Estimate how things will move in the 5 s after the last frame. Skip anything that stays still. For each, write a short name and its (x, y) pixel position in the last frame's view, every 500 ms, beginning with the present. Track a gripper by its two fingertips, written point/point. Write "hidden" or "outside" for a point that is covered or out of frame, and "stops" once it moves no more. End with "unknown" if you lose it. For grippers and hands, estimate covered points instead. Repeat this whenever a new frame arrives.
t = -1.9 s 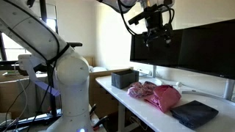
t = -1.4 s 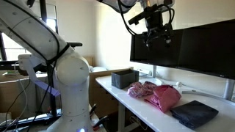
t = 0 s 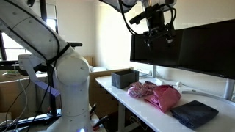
gripper: (168, 49)/(153, 51) (183, 50)/(163, 52) (186, 57)/(166, 58) (178, 62)/(162, 62) (173, 67)/(159, 67) (172, 72)/(160, 71) (171, 73)/(159, 71) (172, 79)/(161, 77) (170, 86)/(159, 84) (166, 93)/(155, 90) (164, 100)/(153, 96)

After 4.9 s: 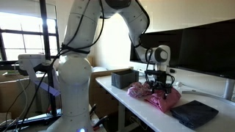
pink cloth: (164, 98) (162, 100) (159, 102) (157, 102) (155, 102) (152, 93) (151, 86) (151, 80) (147, 74) (144, 68) (141, 63)
gripper: (164, 99)/(153, 95) (162, 104)/(151, 100) (159, 110)/(147, 105) (154, 114)/(147, 110) (151, 113)/(148, 111) (148, 96)/(147, 96) (148, 84)/(148, 84) (149, 79)/(148, 79) (146, 73)/(146, 72) (142, 65)/(142, 65) (138, 59)/(137, 59)

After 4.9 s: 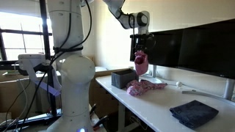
pink cloth: (141, 63) (138, 64) (135, 64) (132, 65) (129, 68) (126, 72) (123, 74) (123, 75) stops
gripper: (140, 60)/(139, 60) (132, 57)/(132, 57) (129, 61)/(129, 61) (130, 64)/(129, 64) (124, 67)/(124, 67) (119, 73)/(119, 73) (118, 75)/(118, 75) (120, 77)/(119, 76) (124, 74)/(121, 72) (127, 69)/(124, 67) (131, 69)/(127, 67)

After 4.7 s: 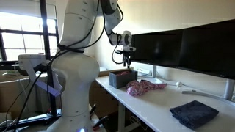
gripper: (128, 68)/(125, 66) (133, 70)/(130, 68) (137, 72)/(134, 70) (139, 76)/(133, 74) (138, 80)/(133, 78) (138, 80)/(133, 78) (138, 82)/(133, 79) (139, 85)/(133, 82) (138, 89)/(133, 86) (138, 89)/(134, 87) (134, 87)/(133, 86)

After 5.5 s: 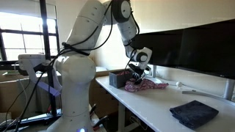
floral patterned cloth: (142, 85) (141, 81) (140, 77) (138, 71) (137, 64) (134, 57) (128, 55) (122, 53) (120, 54) (120, 58) (121, 62)
gripper: (135, 86)/(134, 84) (136, 79)/(134, 78) (135, 71)/(134, 71) (136, 62)/(135, 62) (136, 54)/(135, 54) (132, 47)/(131, 47) (126, 42)/(125, 42) (120, 42)/(119, 43) (118, 44)/(116, 44) (120, 47)/(118, 47) (123, 54)/(122, 54)

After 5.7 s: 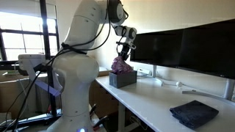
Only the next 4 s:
floral patterned cloth: (122, 67) (123, 72) (123, 74) (123, 75) (123, 75) (124, 74) stops
gripper: (121, 63)/(119, 63) (124, 72)/(123, 71) (125, 77)/(124, 76) (124, 79)/(123, 79) (126, 78)/(125, 78) (126, 77)/(122, 76) (127, 73)/(122, 72) (128, 68)/(123, 68) (127, 66)/(122, 66)

